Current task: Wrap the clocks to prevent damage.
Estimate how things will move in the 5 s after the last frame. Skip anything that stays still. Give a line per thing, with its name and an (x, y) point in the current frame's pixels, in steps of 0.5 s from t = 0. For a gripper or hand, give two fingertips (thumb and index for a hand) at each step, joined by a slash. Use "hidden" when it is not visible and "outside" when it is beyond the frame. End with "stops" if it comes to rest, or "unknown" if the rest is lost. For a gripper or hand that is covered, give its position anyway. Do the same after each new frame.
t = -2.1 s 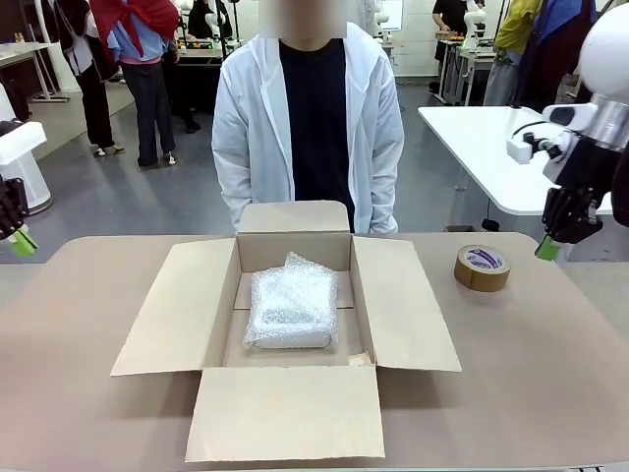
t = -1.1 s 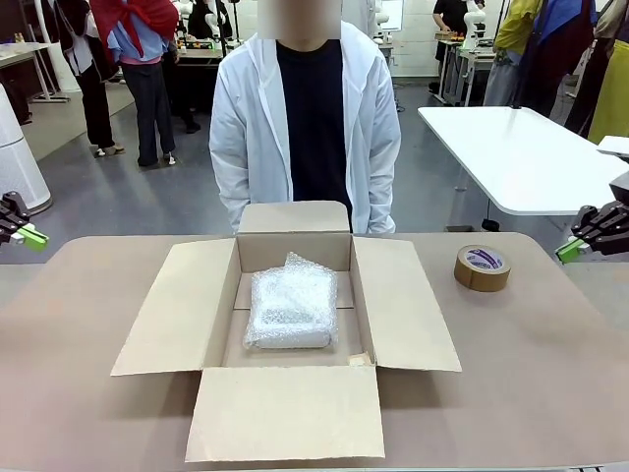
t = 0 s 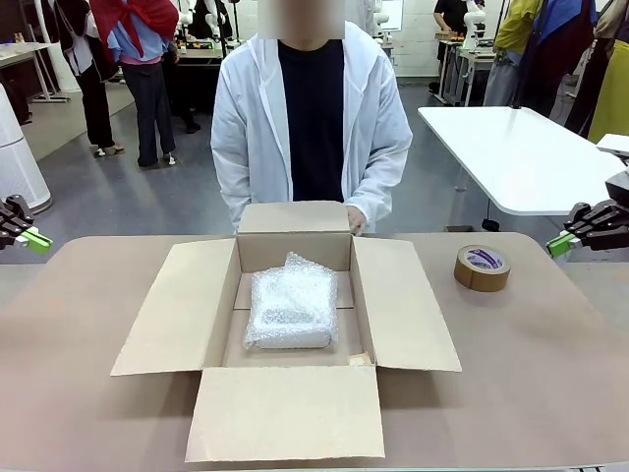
hand on the left: outside outside (268, 207)/(263, 218) (235, 261)/(223, 288) (231, 327)/(207, 375) (267, 288)/(240, 331) (283, 281)/(254, 316) (281, 285)/(251, 316) (279, 285)/(250, 315) stops
hand on the right: (345, 212)/(350, 229) (346, 204)/(344, 213) (318, 233)/(322, 249) (319, 233)/(323, 249) (320, 233)/(323, 250) (320, 233)/(323, 251) (318, 209)/(320, 218) outside outside outside outside
robot's right gripper: (551, 251)/(551, 251) (552, 251)/(552, 251) (551, 251)/(552, 251) (551, 251)/(552, 251) (551, 251)/(552, 251) (551, 251)/(552, 251) (551, 251)/(552, 251) (551, 251)/(552, 251) (551, 251)/(552, 251) (544, 255)/(544, 255) (499, 271)/(499, 271)

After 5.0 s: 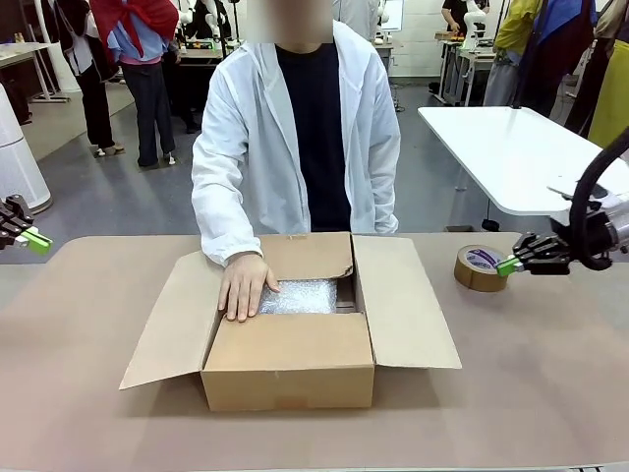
robot's right gripper: (499, 271)/(499, 271) (475, 280)/(476, 280) (476, 279)/(476, 279) (472, 288)/(472, 289) (450, 304)/(450, 304) (432, 302)/(432, 303) (426, 298)/(426, 299) (414, 290)/(414, 290) (402, 280)/(402, 281) (379, 287)/(379, 287) (360, 276)/(360, 276)

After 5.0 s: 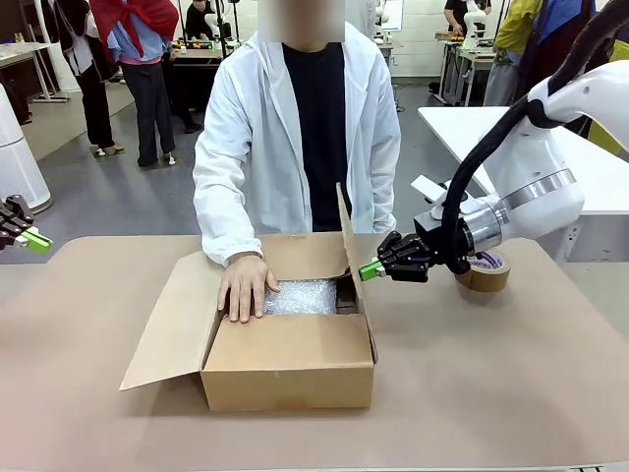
hand on the right: outside outside outside outside outside outside outside outside outside (450, 218)/(469, 220) (462, 253)/(480, 253)
robot's left gripper: (46, 254)/(47, 253) (46, 254)/(47, 253) (46, 254)/(47, 253) (46, 254)/(47, 253) (46, 254)/(47, 253) (46, 254)/(47, 253) (46, 254)/(47, 253) (63, 255)/(63, 255) (107, 280)/(108, 280) (134, 302)/(134, 301) (145, 309)/(145, 309)
robot's right gripper: (360, 276)/(360, 276) (343, 277)/(343, 277) stops

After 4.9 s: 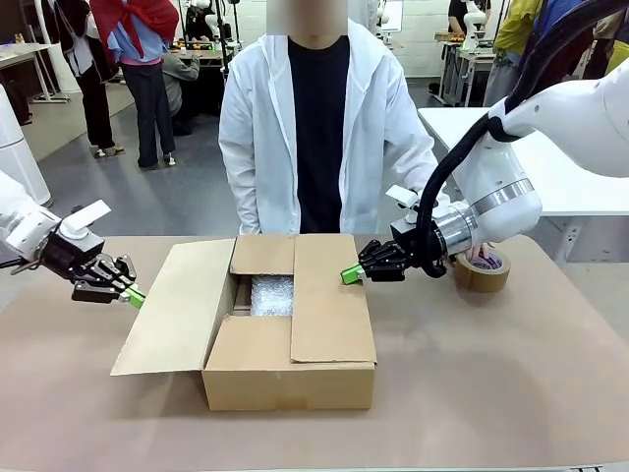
brown tape roll: (482, 268) (450, 245) (379, 223) (318, 206) (310, 210) (308, 208) (297, 199) (290, 231) (288, 248) stops
hand on the left: outside outside outside (314, 180)/(309, 190) (307, 187)/(307, 197) (302, 185)/(305, 193) (291, 181)/(293, 189) (284, 224)/(287, 236) (280, 263)/(283, 276) (279, 308)/(279, 320) (281, 353)/(278, 365)
hand on the right: (468, 258)/(486, 257) (439, 236)/(456, 240) (378, 208)/(384, 217) (326, 187)/(325, 199) (319, 189)/(317, 200) (316, 187)/(314, 198) (306, 175)/(307, 185) (290, 200)/(302, 209) (284, 215)/(299, 228) (286, 221)/(300, 235) (289, 220)/(304, 234)
robot's left gripper: (143, 308)/(144, 308) (153, 315)/(154, 315) (164, 300)/(164, 300) (194, 277)/(194, 277) (229, 281)/(229, 281) (235, 281)/(236, 280) stops

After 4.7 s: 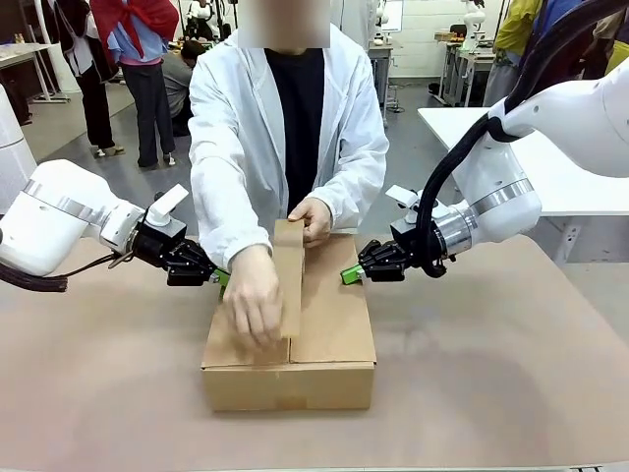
brown tape roll: (289, 247) (289, 248) (289, 253) (289, 252) (287, 238) (290, 215) (291, 215) (292, 227) (294, 235) (304, 232) (362, 222)
hand on the left: (279, 329)/(276, 340) (282, 368)/(279, 382) (290, 383)/(282, 399) (322, 361)/(296, 385) (326, 351)/(296, 388) (326, 351)/(296, 388) (327, 350)/(296, 388) (326, 339)/(301, 375) (320, 305)/(308, 336) (304, 231)/(308, 248) (301, 236)/(309, 247)
hand on the right: (290, 218)/(303, 231) (288, 222)/(304, 235) (288, 227)/(303, 240) (288, 226)/(302, 239) (287, 211)/(300, 225) (286, 190)/(300, 202) (288, 195)/(301, 205) (290, 211)/(302, 219) (291, 219)/(303, 226) (299, 213)/(312, 222) (355, 205)/(368, 213)

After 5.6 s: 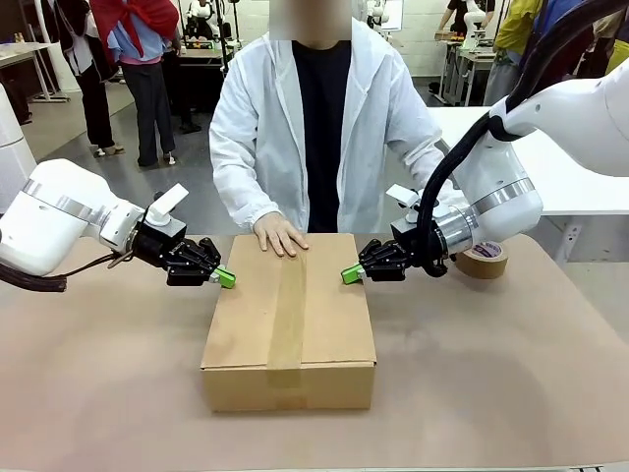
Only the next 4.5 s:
cardboard box: (289, 324) (289, 324) (289, 324) (289, 324) (289, 324) (289, 324) (289, 324) (300, 288) (350, 238) (433, 192)
hand on the left: (300, 235)/(308, 247) (293, 207)/(287, 214) outside outside (258, 233)/(250, 242) (235, 220)/(232, 233) (232, 235)/(225, 260) (244, 211)/(232, 238) (284, 179)/(277, 202) (346, 155)/(355, 176)
hand on the right: (466, 243)/(482, 244) (375, 222)/(379, 231) outside outside (355, 231)/(363, 240) (359, 218)/(364, 236) (353, 228)/(361, 258) (351, 206)/(367, 234) (371, 172)/(387, 193) (408, 141)/(419, 153)
robot's left gripper: (235, 283)/(236, 283) (235, 283)/(236, 283) (218, 263)/(219, 263) (149, 228)/(149, 228) (118, 215)/(118, 214) (122, 219)/(123, 219) (122, 219)/(122, 219) (122, 219)/(122, 219) (113, 219)/(125, 212) (103, 221)/(126, 204)
robot's right gripper: (342, 278)/(342, 278) (342, 278)/(342, 278) (353, 254)/(353, 255) (397, 210)/(397, 210) (425, 197)/(425, 197) (421, 198)/(421, 199) (421, 198)/(421, 198) (421, 198)/(421, 198) (424, 193)/(426, 199) (428, 194)/(432, 205)

